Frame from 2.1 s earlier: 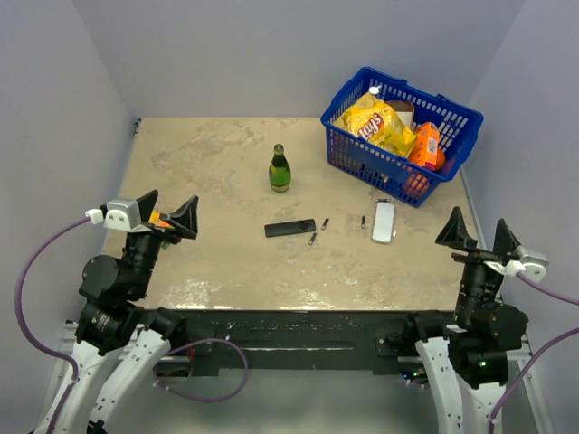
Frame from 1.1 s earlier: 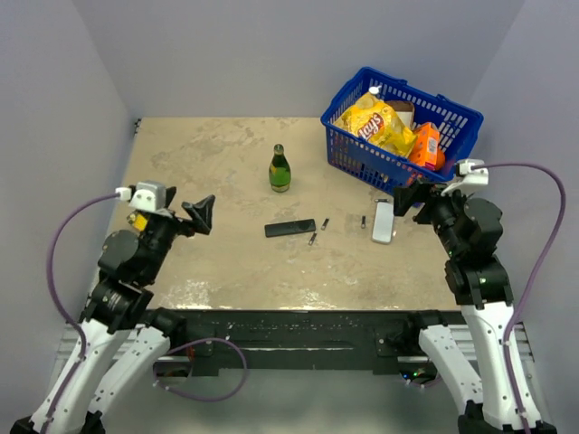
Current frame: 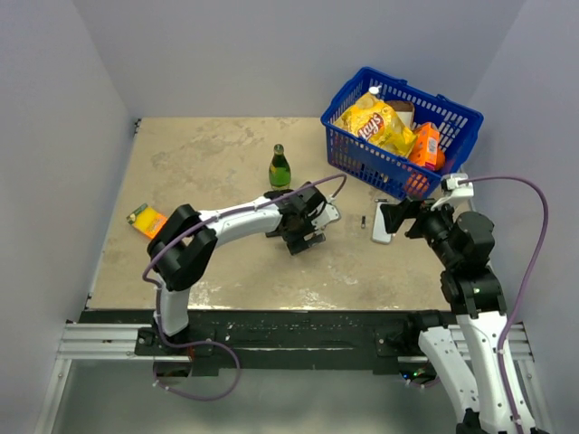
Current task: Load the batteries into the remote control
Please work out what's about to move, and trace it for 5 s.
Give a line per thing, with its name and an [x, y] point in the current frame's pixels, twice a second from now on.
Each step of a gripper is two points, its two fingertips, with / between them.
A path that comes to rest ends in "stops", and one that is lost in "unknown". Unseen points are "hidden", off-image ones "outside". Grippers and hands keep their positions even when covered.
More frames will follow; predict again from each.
black remote control: [289, 228] [290, 224] [290, 227] [285, 210] [278, 181] [283, 201] [283, 205] [282, 201] [277, 197] [265, 200] [262, 197]
robot's left gripper: [286, 224]/[297, 248] [287, 209]/[297, 230] [295, 221]/[299, 231] [298, 212]/[303, 223] [283, 179]/[289, 188] [286, 192]/[287, 204] [285, 196]/[285, 208] [285, 194]/[285, 206] [270, 176]/[284, 194] [244, 174]/[266, 180] [249, 180]/[265, 183]
robot's right gripper: [382, 204]/[413, 202] [384, 212]/[415, 209] [386, 210]/[418, 209] [371, 213]/[399, 204] [336, 225]/[350, 203] [291, 237]/[298, 213] [280, 237]/[284, 209] [276, 232]/[277, 221] [278, 219]/[282, 209] [267, 225]/[275, 215] [262, 222]/[271, 213]

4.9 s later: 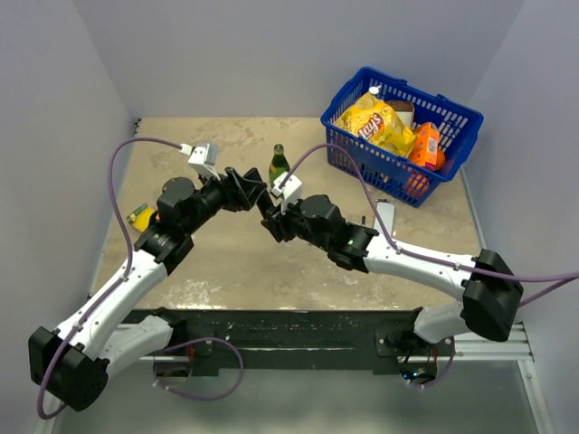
black remote control: [262, 197] [257, 198] [244, 191] [237, 196] [236, 198] [237, 199] [235, 201] [221, 187] [204, 175] [194, 182] [192, 186]
robot's left gripper: [248, 180]/[265, 183] [256, 179]/[258, 180] [239, 171]/[242, 171] [233, 177]/[236, 178] [233, 180]/[236, 180] [234, 180]/[237, 180] [231, 181]/[234, 181] [230, 186]/[233, 186] [198, 153]/[202, 153] [186, 164]/[189, 164] [183, 172]/[187, 172]
robot's right gripper: [263, 221]/[272, 212] [260, 223]/[269, 214] [250, 222]/[271, 201] [236, 224]/[257, 200] [232, 218]/[250, 197] [235, 214]/[245, 203] [235, 218]/[242, 208] [237, 226]/[244, 216] [262, 261]/[268, 251] [266, 249]/[275, 241] [275, 254]/[285, 246]

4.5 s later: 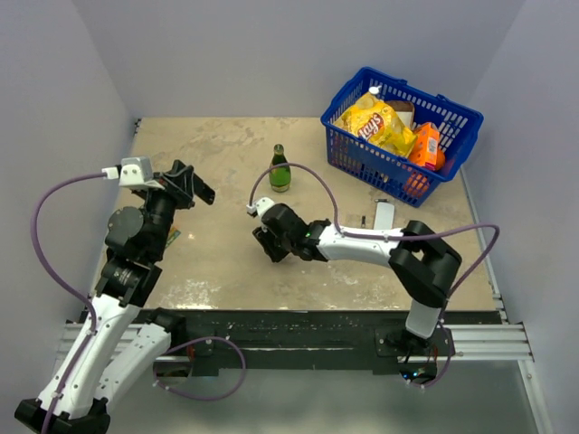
black remote control: [194, 183] [192, 186] [194, 190] [212, 193] [244, 205] [248, 210] stops
robot's left gripper: [185, 165]/[189, 165] [183, 172]/[187, 172] [182, 172]/[186, 172] [208, 176]/[211, 177] [245, 188]/[247, 190] [249, 192]/[251, 194] stops
robot's right gripper: [267, 250]/[276, 242] [275, 254]/[285, 246] [268, 256]/[292, 239] [280, 219]/[312, 209] [318, 222]/[340, 222] [329, 220]/[346, 221] [345, 216]/[359, 217] [356, 216]/[367, 218] [356, 220]/[360, 221] [355, 226]/[358, 227] [352, 229]/[360, 230]

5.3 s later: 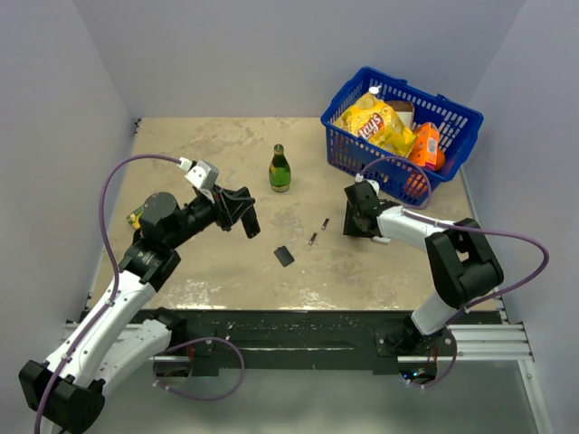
robot's right gripper: [348, 231]/[357, 232] [340, 232]/[349, 233] [334, 225]/[344, 225] [334, 214]/[346, 212] [342, 217]/[356, 211] [346, 221]/[359, 215] [346, 222]/[357, 218] [346, 224]/[359, 220] [354, 232]/[362, 226] [349, 228]/[355, 220] [350, 235]/[354, 228]

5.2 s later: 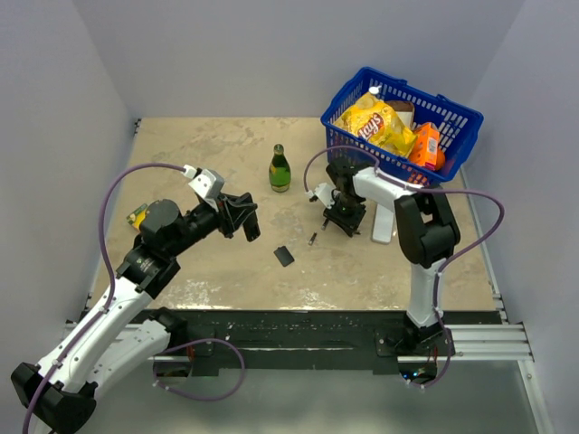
black remote control: [250, 217] [249, 216] [250, 212] [250, 205] [250, 202] [252, 204] [253, 203] [254, 206] [254, 210] [253, 209] [249, 210]
robot's left gripper: [252, 200]/[255, 203] [251, 200]/[254, 202] [251, 194]/[254, 196] [247, 181]/[249, 182] [249, 186]/[252, 187] [251, 185]/[253, 186] [252, 185]/[254, 187] [252, 186]/[254, 187] [252, 192]/[254, 192] [250, 190]/[252, 190] [245, 191]/[246, 191]
robot's right gripper: [350, 235]/[354, 229] [343, 233]/[344, 232] [299, 212]/[300, 211] [278, 202]/[279, 200] [256, 216]/[257, 215] [255, 217]/[256, 215] [260, 215]/[261, 214] [259, 218]/[260, 216] [261, 224]/[262, 223] stops

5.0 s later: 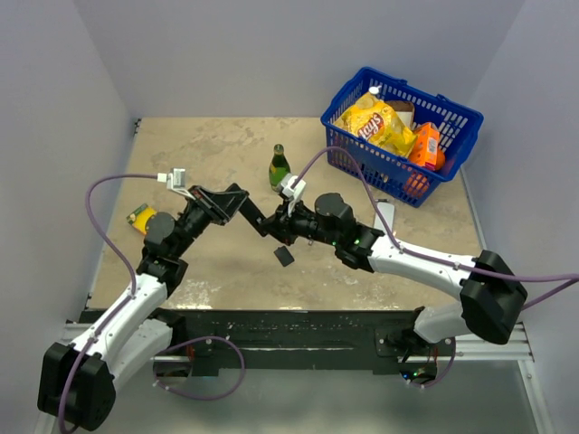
black remote control: [249, 210] [250, 212] [251, 213] [251, 213] [252, 209] [255, 205] [257, 205] [259, 204] [261, 204] [263, 209] [267, 216]
robot's left gripper: [244, 190]/[246, 190] [246, 192]/[247, 192] [246, 194]/[248, 194] [247, 195]/[248, 194] [247, 192]/[248, 192] [249, 190]/[250, 190] [253, 190]/[254, 190] [255, 189]/[256, 190] [257, 189]/[258, 189] [261, 194]/[262, 195] [263, 197]/[264, 198]
robot's right gripper: [259, 227]/[260, 225] [259, 228]/[260, 226] [259, 229]/[261, 226] [257, 231]/[262, 225] [251, 236]/[265, 218] [252, 237]/[269, 214] [254, 240]/[271, 215] [255, 242]/[272, 215] [257, 243]/[273, 215] [260, 237]/[278, 209] [273, 215]/[300, 194]

